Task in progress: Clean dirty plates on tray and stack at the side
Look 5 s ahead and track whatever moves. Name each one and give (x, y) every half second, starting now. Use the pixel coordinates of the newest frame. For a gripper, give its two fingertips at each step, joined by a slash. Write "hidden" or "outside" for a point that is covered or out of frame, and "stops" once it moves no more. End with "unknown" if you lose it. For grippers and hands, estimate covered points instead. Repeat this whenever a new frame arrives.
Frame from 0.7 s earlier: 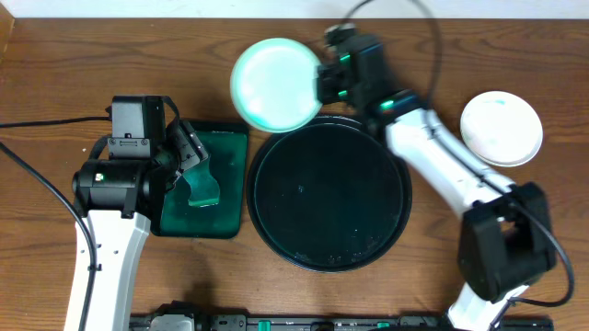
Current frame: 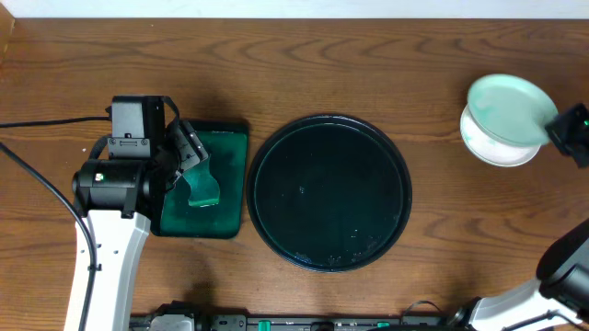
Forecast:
mint green plate: (513, 110) (506, 121) (502, 128) stops
robot's left gripper: (157, 158)/(194, 139) (157, 158)/(194, 139) (157, 158)/(194, 139) (157, 158)/(194, 139) (157, 158)/(194, 139) (157, 158)/(194, 139) (158, 158)/(194, 139) (158, 158)/(194, 139) (156, 163)/(193, 143) (144, 173)/(184, 162) (156, 184)/(195, 179)
robot's right gripper: (552, 135)/(552, 135) (532, 129)/(546, 147) (430, 91)/(456, 88) (354, 144)/(391, 118) (413, 155)/(467, 121) (400, 204)/(447, 183) stops

